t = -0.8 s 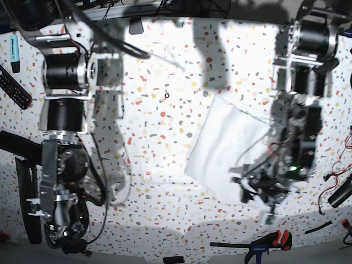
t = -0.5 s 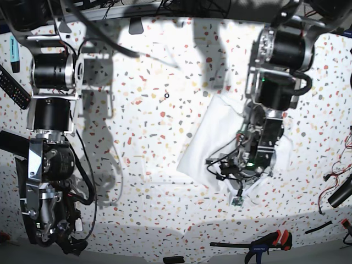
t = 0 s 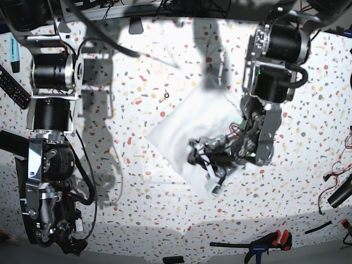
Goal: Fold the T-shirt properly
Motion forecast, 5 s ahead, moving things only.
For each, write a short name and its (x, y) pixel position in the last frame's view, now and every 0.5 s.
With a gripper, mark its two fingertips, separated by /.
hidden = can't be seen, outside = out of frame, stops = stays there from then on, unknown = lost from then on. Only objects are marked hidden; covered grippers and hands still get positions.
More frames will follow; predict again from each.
white folded T-shirt: (208, 136) (199, 118) (194, 109) stops
robot's left gripper: (195, 152)/(185, 145) (185, 127)/(178, 116) (175, 117)/(170, 105) (175, 146)/(169, 133) (235, 181)/(224, 173) (271, 158)/(258, 150) (316, 119)/(301, 113) (324, 57)/(310, 51) (292, 23)/(279, 15) outside (282, 8)/(272, 4)
robot's right gripper: (147, 246)/(130, 254) (146, 246)/(129, 254) (146, 246)/(129, 254) (135, 249)/(118, 256) (116, 246)/(99, 254) (90, 186)/(73, 198) (37, 135)/(18, 144) outside (13, 32)/outside (45, 6)/(27, 11) outside

